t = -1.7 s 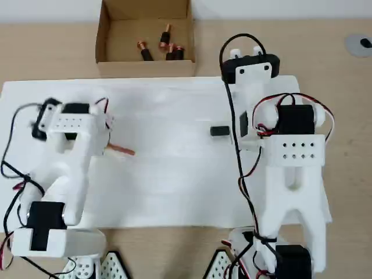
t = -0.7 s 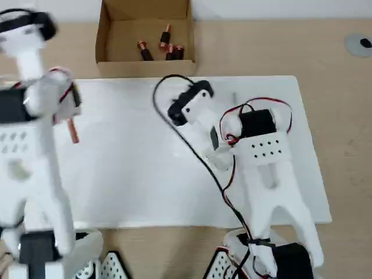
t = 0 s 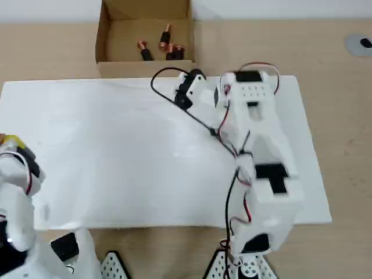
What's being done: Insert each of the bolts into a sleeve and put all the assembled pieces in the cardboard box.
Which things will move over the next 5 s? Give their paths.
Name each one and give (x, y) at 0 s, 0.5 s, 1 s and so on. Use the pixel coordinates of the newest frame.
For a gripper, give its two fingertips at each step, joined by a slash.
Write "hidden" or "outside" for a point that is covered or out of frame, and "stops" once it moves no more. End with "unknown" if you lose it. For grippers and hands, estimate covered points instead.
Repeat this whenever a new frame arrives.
copper bolt: (2, 140) hidden hidden (24, 153) hidden hidden (21, 150) (14, 146) (15, 145) (16, 136) (47, 135)
black sleeve: (220, 131) hidden hidden hidden hidden hidden hidden (223, 109) (221, 109) hidden hidden
left gripper: (0, 142)/(6, 135) (10, 149)/(18, 143) (18, 155)/(29, 149) (19, 154)/(30, 150) (19, 156)/(30, 152) (17, 153)/(28, 150) (16, 151)/(27, 147) (7, 144)/(19, 138) (7, 142)/(22, 137) (0, 126)/(4, 121) (32, 125)/(40, 121)
right gripper: (223, 137)/(232, 119) (220, 138)/(228, 120) (218, 139)/(225, 121) (216, 143)/(224, 123) (217, 139)/(223, 126) (216, 138)/(221, 126) (214, 137)/(220, 125) (221, 114)/(230, 105) (216, 116)/(228, 106) (181, 150)/(191, 139) (163, 155)/(174, 143)

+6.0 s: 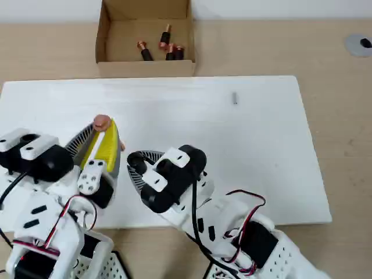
copper bolt: (111, 134) (118, 139) (113, 144) (112, 147) (112, 148) (111, 148) (112, 147) (117, 144) (118, 144) (119, 144) (123, 151)
left gripper: (97, 121)/(112, 119) (102, 126)/(119, 123) (94, 131)/(113, 129) (92, 136)/(111, 132) (91, 137)/(110, 134) (91, 137)/(110, 133) (92, 136)/(111, 132) (98, 132)/(117, 128) (101, 131)/(119, 128) (101, 131)/(119, 128) (107, 138)/(125, 136)

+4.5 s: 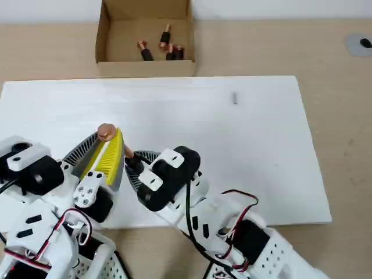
copper bolt: (119, 144) (123, 151) hidden hidden (156, 137) hidden hidden hidden hidden hidden hidden
black sleeve: (135, 163) (135, 164) (136, 165) (137, 166) (157, 138) hidden hidden hidden hidden hidden hidden
left gripper: (101, 131)/(119, 128) (107, 138)/(125, 136) (109, 142)/(130, 142) (108, 144)/(135, 146) (99, 148)/(113, 149) (96, 157)/(100, 158) (96, 162)/(99, 163) (81, 159)/(85, 159) (66, 155)/(71, 155) (51, 161)/(56, 160) (37, 169)/(41, 168)
right gripper: (125, 166)/(138, 151) (126, 166)/(138, 152) (126, 166)/(138, 152) (127, 165)/(139, 151) (149, 107)/(163, 97) (151, 46)/(163, 40) (147, 27)/(162, 21) (148, 33)/(167, 26) (148, 39)/(172, 30) (172, 52)/(196, 45) (201, 66)/(224, 61)

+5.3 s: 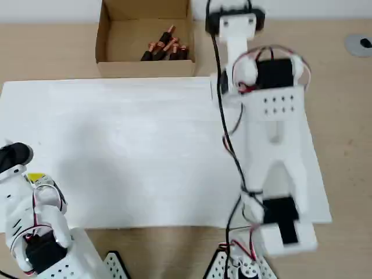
left gripper: (28, 174)/(31, 173) (30, 179)/(34, 178) (33, 184)/(37, 182) stops
right gripper: (219, 75)/(241, 71) (218, 111)/(237, 107) (217, 147)/(233, 144) (217, 165)/(229, 162) (217, 167)/(227, 164) stops

